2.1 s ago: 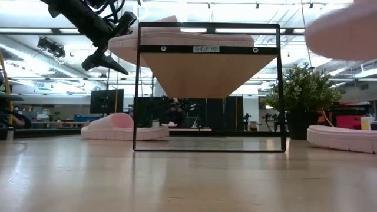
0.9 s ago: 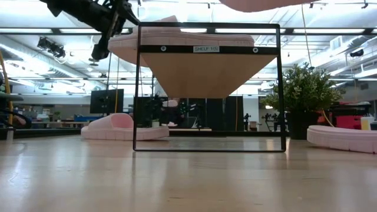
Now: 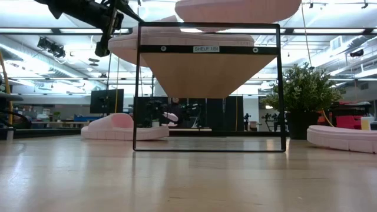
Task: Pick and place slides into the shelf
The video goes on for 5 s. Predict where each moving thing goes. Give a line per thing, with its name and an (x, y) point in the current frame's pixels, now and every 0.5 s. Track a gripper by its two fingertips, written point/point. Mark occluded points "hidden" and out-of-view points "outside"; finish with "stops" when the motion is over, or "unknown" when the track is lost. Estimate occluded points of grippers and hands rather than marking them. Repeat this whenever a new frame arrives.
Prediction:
pink slide sandal: (237, 9) (219, 21) (207, 27) (200, 31) (192, 39) (190, 44) hidden hidden hidden hidden (181, 57)
left gripper: (138, 43)/(147, 24) (148, 27)/(151, 2) (149, 20)/(149, 0) (148, 19)/(148, 0) (148, 20)/(148, 0) (141, 25)/(141, 3) (125, 33)/(127, 9) (109, 34)/(112, 9) stops
right gripper: outside (212, 12)/(212, 2) (203, 18)/(201, 7) (197, 22)/(194, 10) (189, 30)/(186, 19) (184, 38)/(181, 29) (182, 41)/(179, 32) (180, 44)/(177, 35) (179, 46)/(176, 37) (178, 49)/(175, 39) (177, 51)/(174, 42)

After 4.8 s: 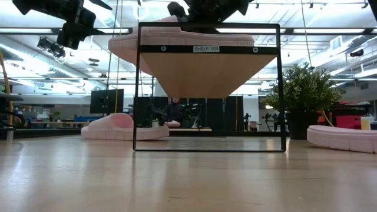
left gripper: (109, 34)/(112, 9) (109, 34)/(112, 9) (109, 34)/(112, 9) (109, 34)/(112, 9) (109, 34)/(112, 9) (110, 34)/(113, 10) (110, 34)/(113, 10) (112, 34)/(114, 10) (116, 41)/(120, 17) (120, 51)/(127, 29) (121, 55)/(130, 33)
right gripper: (178, 50)/(175, 41) (176, 53)/(173, 44) (174, 54)/(171, 45) (174, 55)/(171, 45) (179, 56)/(173, 43) (186, 55)/(178, 41) (194, 53)/(184, 39) (213, 48)/(200, 37) (245, 33)/(238, 18) (282, 18)/(286, 2) (326, 18)/(333, 0)

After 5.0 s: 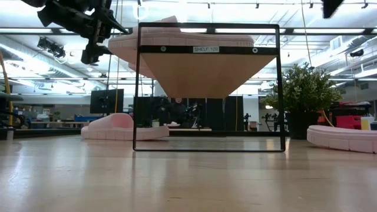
left gripper: (121, 55)/(130, 33) (120, 58)/(128, 37) (118, 57)/(128, 35) (121, 60)/(129, 37) (106, 82)/(118, 67) (97, 110)/(111, 100) (98, 122)/(113, 113) (102, 125)/(119, 116) (107, 124)/(121, 117) (111, 122)/(121, 117) (113, 120)/(121, 116)
right gripper: (326, 18)/(333, 0) (373, 41)/(376, 24) outside outside outside outside outside outside outside outside outside

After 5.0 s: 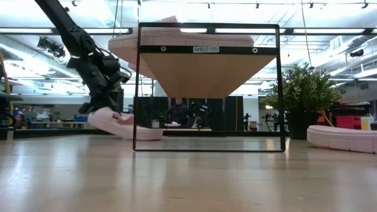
pink slide sandal: (124, 125) (131, 98) (138, 70) (147, 48) (159, 44) (171, 40) hidden hidden hidden hidden hidden
left gripper: (113, 120)/(121, 116) (121, 93)/(128, 89) (128, 66)/(135, 62) (137, 43)/(143, 38) (150, 34)/(156, 29) (164, 25)/(168, 21) (163, 34)/(168, 29) (163, 43)/(167, 38) (162, 51)/(166, 47) (161, 57)/(165, 53) (160, 61)/(164, 57)

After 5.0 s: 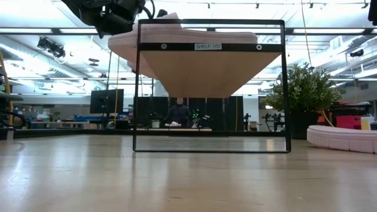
left gripper: (160, 61)/(164, 57) (159, 64)/(164, 59) (159, 64)/(164, 59) (159, 65)/(163, 61) (158, 67)/(163, 62) (158, 68)/(163, 63) (158, 69)/(164, 61) (152, 69)/(161, 56) (145, 67)/(156, 50) (131, 60)/(143, 39) (124, 49)/(134, 26)

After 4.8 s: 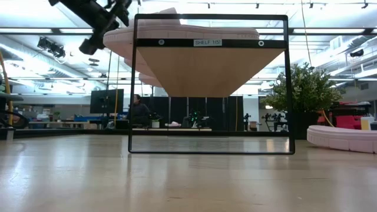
pink slide sandal: (352, 138) (352, 138) (352, 138) (352, 138) (352, 138) (352, 138) (352, 138) (358, 138) (368, 137) (373, 136) (368, 101)
left gripper: (123, 55)/(134, 32) (126, 41)/(134, 19) (130, 26)/(133, 5) (133, 16)/(133, 0) (131, 9)/(129, 0) stops
right gripper: outside outside outside outside (376, 94)/(376, 79) (376, 104)/(376, 89) (376, 121)/(376, 105) (376, 124)/(376, 112) (376, 124)/(376, 115) (376, 122)/(376, 114) (376, 113)/(376, 104)

